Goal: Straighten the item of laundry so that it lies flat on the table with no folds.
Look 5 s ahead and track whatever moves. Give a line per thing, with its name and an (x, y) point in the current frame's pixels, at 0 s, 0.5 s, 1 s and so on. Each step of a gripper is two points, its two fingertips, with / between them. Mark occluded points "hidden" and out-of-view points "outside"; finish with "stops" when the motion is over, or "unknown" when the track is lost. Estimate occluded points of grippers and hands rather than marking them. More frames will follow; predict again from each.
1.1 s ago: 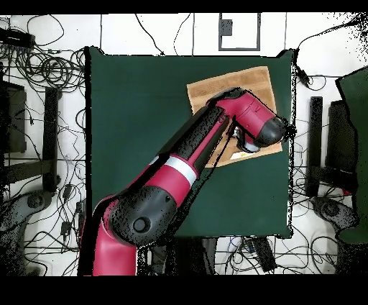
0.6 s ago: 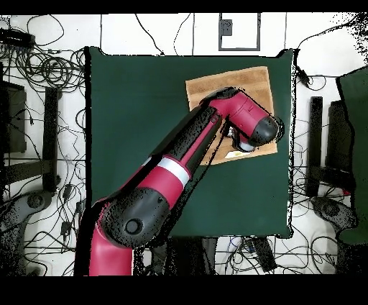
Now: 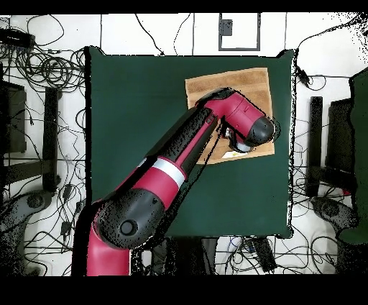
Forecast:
robot gripper: (225, 140)/(233, 139) (225, 140)/(233, 139) (225, 140)/(232, 139) (223, 141)/(231, 140) (222, 142)/(230, 141) (221, 143)/(229, 142) (221, 143)/(229, 142) (221, 143)/(229, 142) (220, 144)/(228, 143) (219, 145)/(226, 144) (217, 145)/(225, 145)

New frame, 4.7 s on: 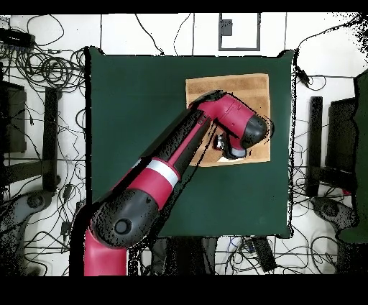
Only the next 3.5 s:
robot gripper: (219, 145)/(226, 144) (217, 146)/(224, 146) (214, 146)/(222, 147) (214, 146)/(222, 147) (217, 143)/(225, 144) (221, 141)/(228, 140) (212, 151)/(220, 152) (201, 164)/(209, 167)

